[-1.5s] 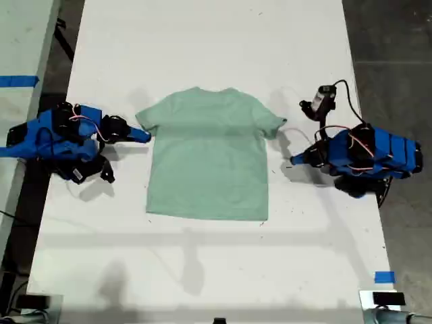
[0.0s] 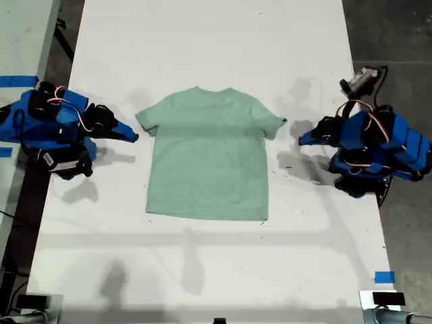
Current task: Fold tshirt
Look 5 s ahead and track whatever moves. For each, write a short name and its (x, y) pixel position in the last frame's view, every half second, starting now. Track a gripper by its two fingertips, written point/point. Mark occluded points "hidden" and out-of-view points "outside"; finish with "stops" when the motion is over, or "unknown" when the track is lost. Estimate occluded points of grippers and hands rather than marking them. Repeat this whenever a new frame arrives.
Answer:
green t-shirt: (210, 153) (210, 153) (210, 153) (210, 153) (210, 153) (211, 153) (212, 153) (219, 152) (221, 151) (218, 152) (216, 153)
left gripper: (138, 136)/(134, 140) (133, 115)/(129, 119) (129, 94)/(125, 99) (138, 94)/(128, 99) (140, 99)/(130, 104) (140, 101)/(129, 105) stops
right gripper: (299, 141)/(301, 144) (294, 123)/(303, 125) (288, 105)/(304, 105) (283, 107)/(305, 105) (281, 122)/(306, 117) (279, 123)/(296, 120) (276, 124)/(287, 124) (288, 119)/(291, 119) (281, 108)/(285, 109) (255, 112)/(262, 112) (232, 128)/(248, 124)

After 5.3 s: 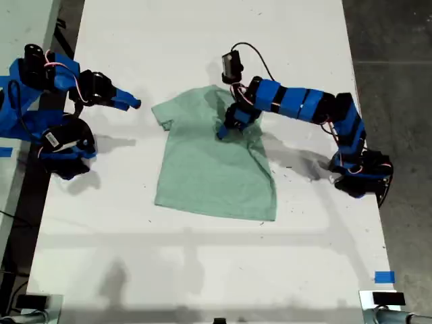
green t-shirt: (215, 154) (215, 154) (215, 154) (214, 153) (208, 151) (203, 148) stops
left gripper: (140, 104)/(129, 109) (148, 102)/(135, 106) (157, 102)/(142, 105) (163, 104)/(148, 106) (157, 103)/(149, 106) (156, 99)/(154, 102) (181, 104)/(172, 104) (212, 117)/(193, 115) (189, 126)/(176, 126) (169, 142)/(163, 142) (171, 150)/(165, 150)
right gripper: (219, 137)/(239, 131) (236, 131)/(256, 125) (248, 128)/(267, 122) (251, 128)/(269, 123) (253, 128)/(270, 124) (254, 129)/(271, 124) (254, 130)/(272, 126) (256, 131)/(272, 127) (250, 143)/(267, 137) (245, 165)/(262, 158) (248, 180)/(261, 174)

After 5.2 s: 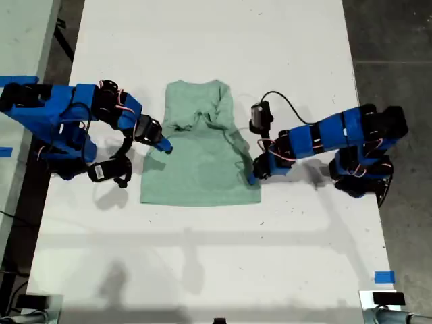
green t-shirt: (200, 148) (200, 148) (200, 148) (200, 148) (209, 151) (205, 151) (200, 149) (200, 149) (200, 149) (200, 149) (191, 150)
left gripper: (171, 150)/(165, 150) (171, 151)/(165, 151) (171, 151)/(165, 151) (171, 151)/(165, 151) (170, 151)/(164, 151) (169, 152)/(163, 152) (168, 153)/(162, 152) (166, 155)/(155, 153) (163, 167)/(149, 165) (161, 182)/(148, 181) (148, 177)/(140, 177)
right gripper: (250, 182)/(262, 178) (258, 180)/(263, 181) (254, 181)/(267, 178) (253, 188)/(263, 184) (269, 182)/(271, 182) (250, 179)/(253, 180) (226, 188)/(229, 188) (220, 192)/(230, 185) (222, 186)/(237, 179) stops

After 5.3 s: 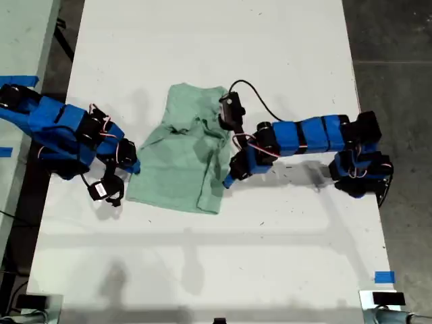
green t-shirt: (184, 151) (188, 151) (192, 149) (192, 149) (192, 149) (192, 149) (192, 149) (195, 154) (201, 161) (204, 155) (204, 143)
left gripper: (138, 171)/(134, 172) (155, 173)/(151, 174) (189, 180)/(175, 178) (176, 179)/(158, 176) (166, 180)/(145, 177) (165, 189)/(147, 187) (164, 198)/(151, 192) (168, 206)/(161, 203) (176, 213)/(173, 214) (183, 175)/(180, 176) (187, 132)/(182, 132)
right gripper: (225, 186)/(240, 179) (224, 187)/(240, 180) (224, 190)/(240, 183) (224, 192)/(241, 184) (221, 194)/(238, 187) (206, 201)/(224, 193) (201, 208)/(219, 201) (214, 211)/(225, 207) (233, 212)/(237, 212) (231, 177)/(235, 178) (226, 138)/(232, 136)

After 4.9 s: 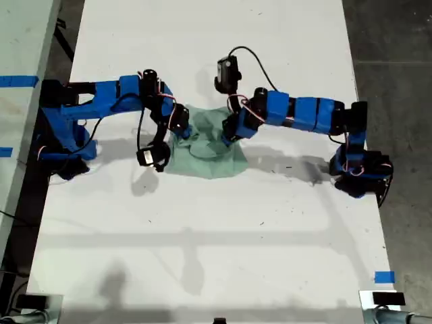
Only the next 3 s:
left gripper: (187, 136)/(184, 137) (169, 83)/(155, 88) (151, 82)/(142, 87) (148, 117)/(146, 119) (151, 141)/(148, 144) stops
right gripper: (225, 142)/(229, 142) (237, 102)/(258, 102) (270, 107)/(284, 109) (263, 132)/(267, 134) (221, 145)/(225, 146) (221, 130)/(225, 132) (249, 80)/(252, 83)

